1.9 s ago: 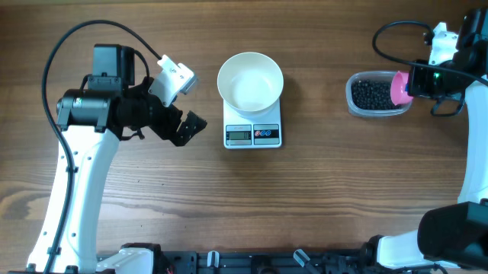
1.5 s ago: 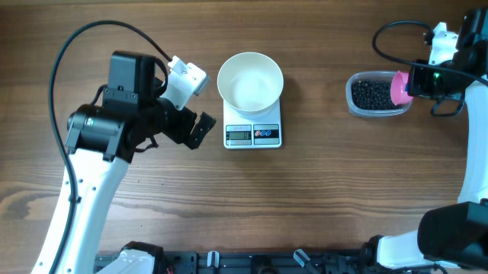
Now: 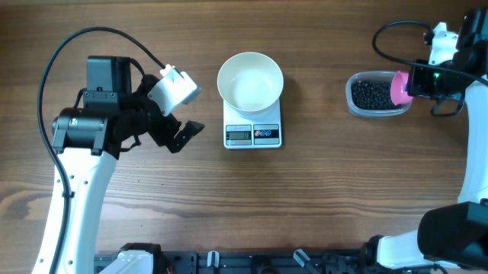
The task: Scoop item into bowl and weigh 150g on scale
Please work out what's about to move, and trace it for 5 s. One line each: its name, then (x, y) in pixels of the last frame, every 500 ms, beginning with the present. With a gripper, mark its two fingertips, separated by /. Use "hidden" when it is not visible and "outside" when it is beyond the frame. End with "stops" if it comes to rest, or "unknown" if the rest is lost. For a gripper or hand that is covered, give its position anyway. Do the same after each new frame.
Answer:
pink scoop with blue handle: (402, 88) (400, 88) (398, 89) (395, 89) (388, 91) (382, 93) (384, 95) (387, 96) (390, 92) (385, 87) (325, 64)
right gripper: (408, 85)/(407, 91) (406, 85)/(405, 91) (402, 85)/(401, 90) (398, 85)/(397, 90) (392, 88)/(391, 93) (386, 91)/(385, 96) (392, 95)/(391, 99) (401, 98)/(400, 102) (407, 95)/(406, 99) (405, 91)/(403, 96) (347, 66)/(346, 70)

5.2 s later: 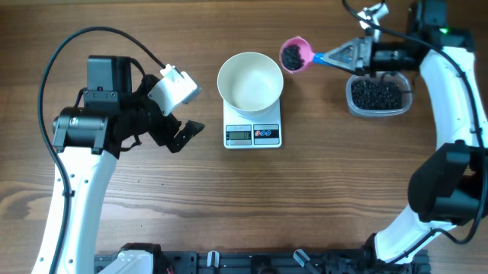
pink scoop with blue handle: (301, 56) (279, 53) (264, 57) (249, 62) hidden hidden (258, 66) (325, 61) (382, 80) (386, 95) (377, 93)
right gripper: (324, 56)/(323, 60) (300, 53)/(300, 57) (275, 59)/(276, 64) (251, 65)/(252, 70) (245, 74)/(247, 80) (246, 75)/(249, 80) (255, 71)/(258, 76) (328, 60)/(328, 65) (381, 74)/(381, 79) (385, 86)/(386, 91) (380, 87)/(381, 92)

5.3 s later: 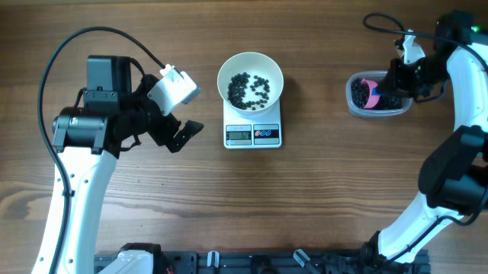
pink scoop with blue handle: (371, 93) (379, 89) (360, 80) (295, 65) (275, 64) (263, 62) (264, 56) (265, 50) (315, 49) (368, 64) (394, 85)
right gripper: (377, 88)/(379, 92) (393, 87)/(394, 92) (379, 80)/(379, 85) (316, 65)/(316, 69) (294, 64)/(294, 69) (281, 64)/(281, 65) (283, 61)/(283, 57) (284, 55)/(283, 55) (329, 52)/(328, 57) (375, 61)/(375, 67) (395, 74)/(396, 79)

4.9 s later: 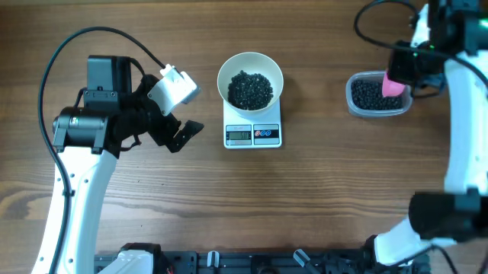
pink scoop with blue handle: (394, 84) (395, 91) (385, 97) (380, 95) (370, 93) (371, 94) (378, 80) (369, 67) (304, 54) (271, 62) (262, 62)
right gripper: (395, 73)/(396, 78) (393, 79)/(395, 83) (382, 86)/(385, 89) (382, 88)/(384, 91) (373, 86)/(375, 90) (376, 88)/(378, 92) (392, 79)/(393, 83) (391, 68)/(390, 73) (325, 51)/(325, 56) (284, 58)/(284, 62) (274, 58)/(275, 63)

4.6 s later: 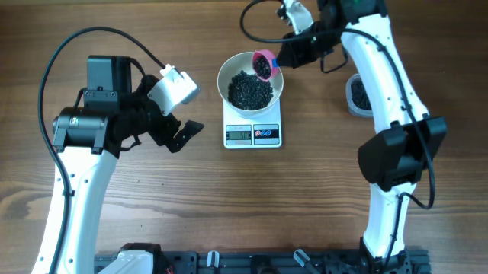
pink scoop with blue handle: (266, 65) (261, 61) (255, 58) (250, 52) (252, 43) (267, 27) (308, 36) (360, 66) (391, 87) (389, 92) (375, 93)
right gripper: (277, 60)/(278, 65) (273, 58)/(274, 62) (270, 55)/(270, 59) (268, 51)/(268, 55) (271, 44)/(271, 47) (285, 28)/(285, 33) (323, 35)/(322, 40) (370, 61)/(370, 66) (396, 80)/(396, 84) (390, 86)/(391, 91) (378, 88)/(379, 93)

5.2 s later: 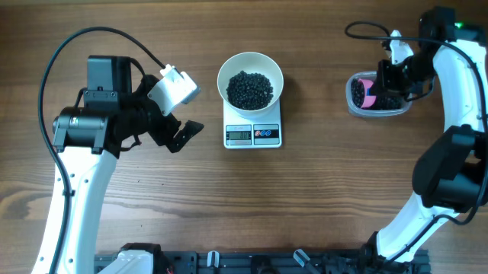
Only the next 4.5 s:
pink scoop with blue handle: (369, 93) (371, 81) (373, 70) (361, 59) (288, 49) (259, 65) (256, 65) (254, 65) (266, 63) (344, 49)
right gripper: (372, 88)/(374, 93) (381, 81)/(381, 85) (389, 73)/(388, 77) (381, 64)/(380, 68) (310, 49)/(310, 54) (272, 62)/(273, 67) (266, 66)/(267, 70) (260, 69)/(261, 74) (273, 69)/(274, 74) (354, 51)/(354, 56)

